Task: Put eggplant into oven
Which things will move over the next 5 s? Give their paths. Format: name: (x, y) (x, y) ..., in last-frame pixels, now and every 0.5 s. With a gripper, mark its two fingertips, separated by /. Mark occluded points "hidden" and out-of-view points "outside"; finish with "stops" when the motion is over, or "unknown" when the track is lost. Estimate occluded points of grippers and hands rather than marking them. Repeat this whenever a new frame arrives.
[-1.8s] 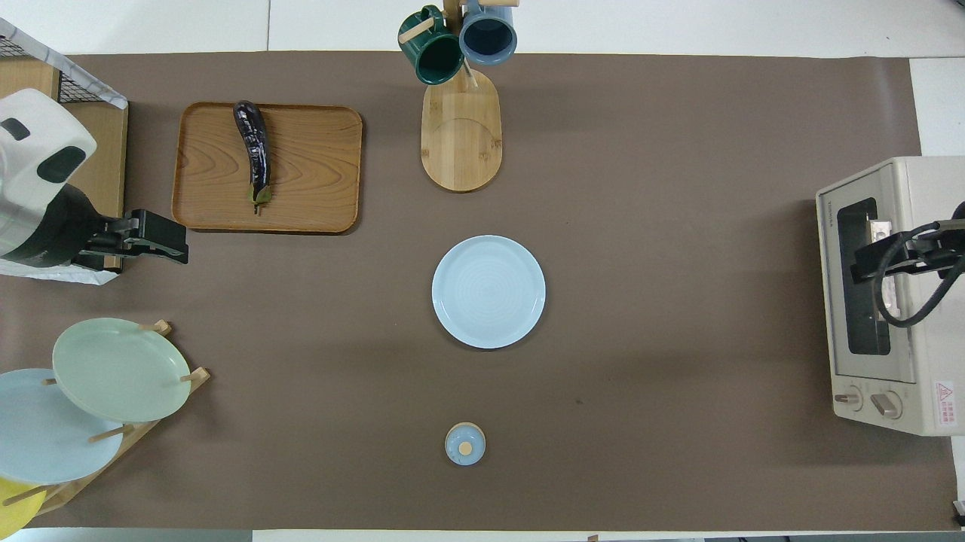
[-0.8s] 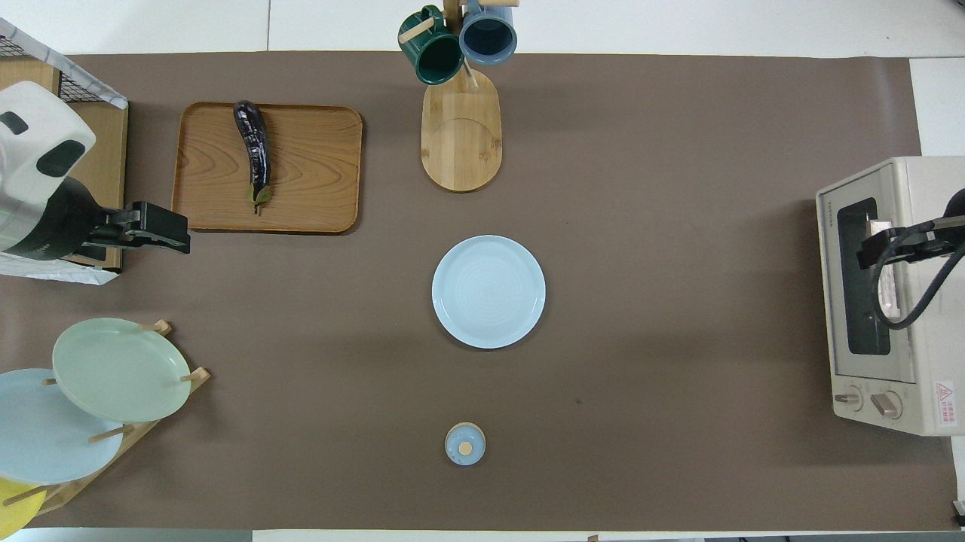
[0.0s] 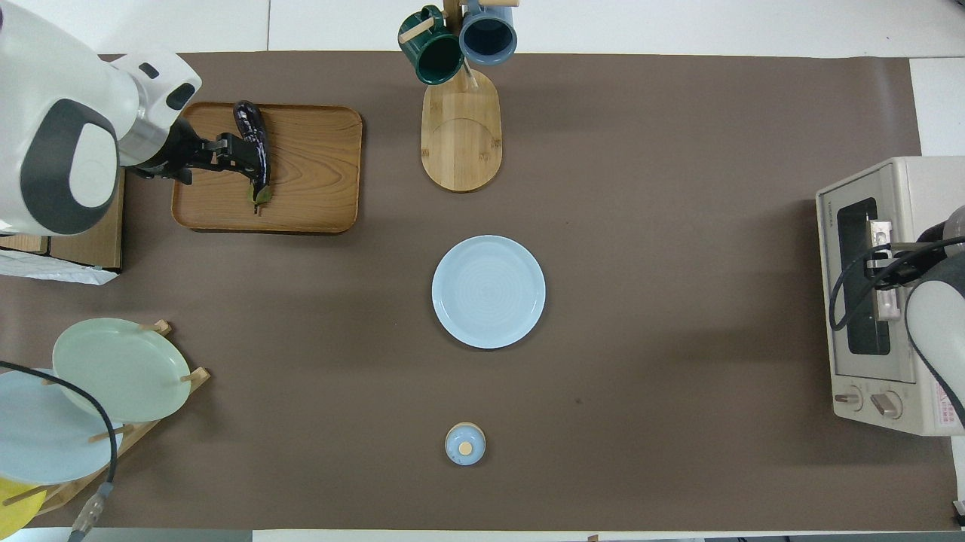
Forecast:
purple eggplant: (255, 152) (255, 152) (255, 152) (255, 152) (261, 156) (294, 180) (435, 277) (467, 290) (488, 295) (488, 292) hidden
oven door with glass window: (866, 274) (866, 274) (863, 274) (830, 276) (798, 280) (781, 283) stops
robot's left gripper: (250, 168)/(190, 174) (274, 147)/(222, 146) (280, 144)/(229, 142) (282, 153)/(242, 151) (262, 144)/(245, 144) (304, 178)/(283, 181) (442, 267)/(422, 270) (489, 293)/(471, 295) (500, 297)/(482, 298) (460, 256)/(403, 265) (254, 221)/(188, 229)
robot's right gripper: (882, 281)/(881, 281) (887, 282)/(886, 282) (887, 283)/(886, 283) (829, 281)/(828, 281) (730, 274)/(730, 274) (714, 269)/(714, 269) (686, 251)/(680, 251) (729, 259)/(679, 257) (733, 254)/(678, 255) (725, 247)/(669, 250) (569, 263)/(507, 266)

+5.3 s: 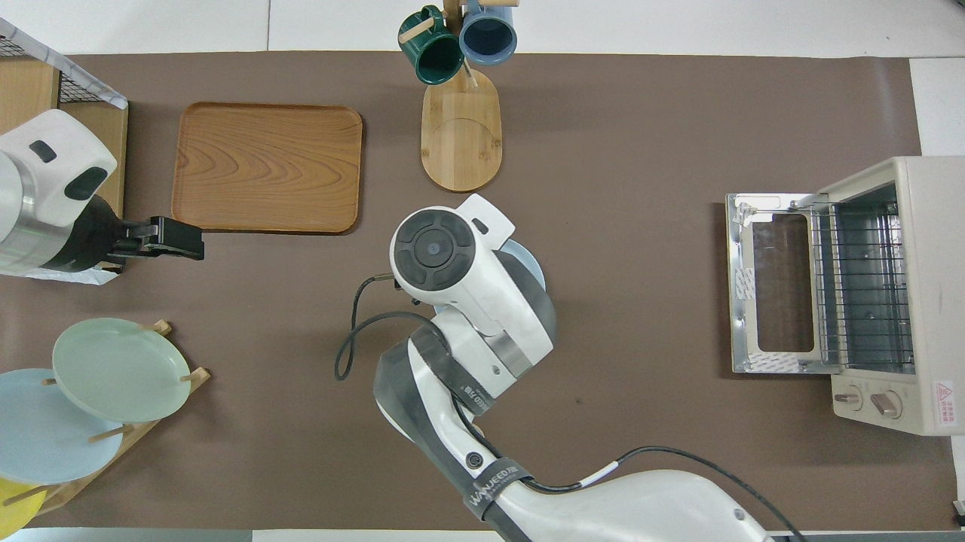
purple eggplant: hidden (488, 292) (488, 292) (558, 271) hidden hidden hidden hidden hidden hidden (858, 291)
light blue plate: (488, 292) (488, 292) (488, 292) (550, 270) hidden hidden (864, 275) (861, 279) (852, 283) stops
robot's left gripper: (194, 249)/(120, 255) (173, 263)/(93, 267) (186, 243)/(110, 248) (188, 242)/(111, 246) (167, 238)/(90, 243) stops
robot's right gripper: (478, 276)/(421, 280) (447, 295)/(408, 300) (439, 301)/(434, 301) (473, 285)/(471, 285) (634, 243)/(632, 244) (768, 276)/(766, 276) (813, 284)/(811, 285) (816, 293)/(803, 296) (792, 267)/(760, 275) (707, 269)/(706, 269) (714, 277)/(713, 277)

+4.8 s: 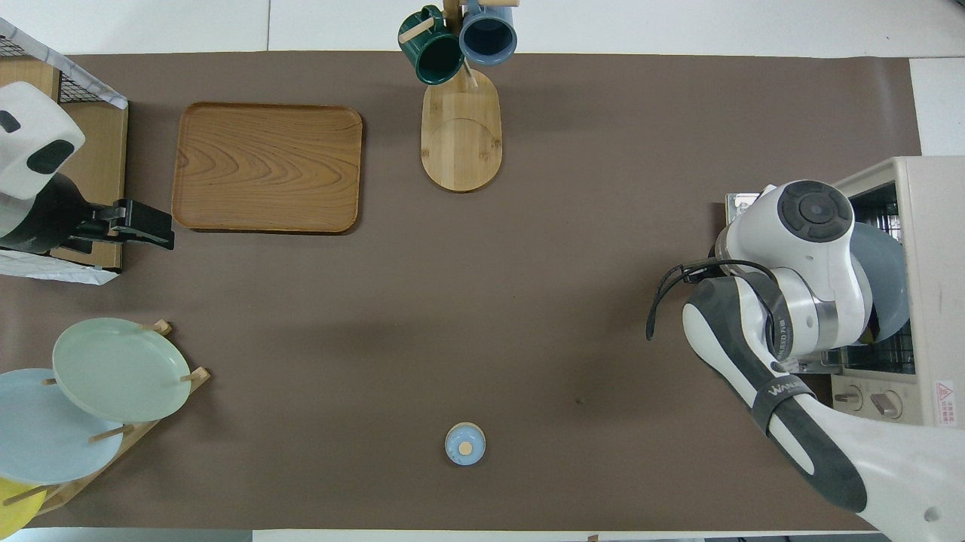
purple eggplant: (858, 291) (858, 291) (885, 291) hidden hidden hidden hidden hidden hidden hidden hidden
light blue plate: (852, 283) (852, 283) (880, 283) (895, 281) hidden hidden hidden (909, 280) stops
oven door with glass window: (781, 283) (781, 283) (826, 276) (842, 275) (850, 274) (850, 274) (851, 274) (861, 274) stops
robot's right gripper: (707, 277)/(707, 277) (721, 278)/(720, 278) (767, 269)/(766, 269) (866, 277)/(866, 277) (871, 279)/(867, 280) (796, 268)/(792, 268) (836, 279)/(832, 280) (873, 285)/(864, 288) (916, 257)/(858, 267) (936, 264)/(862, 272) (940, 258)/(864, 266)

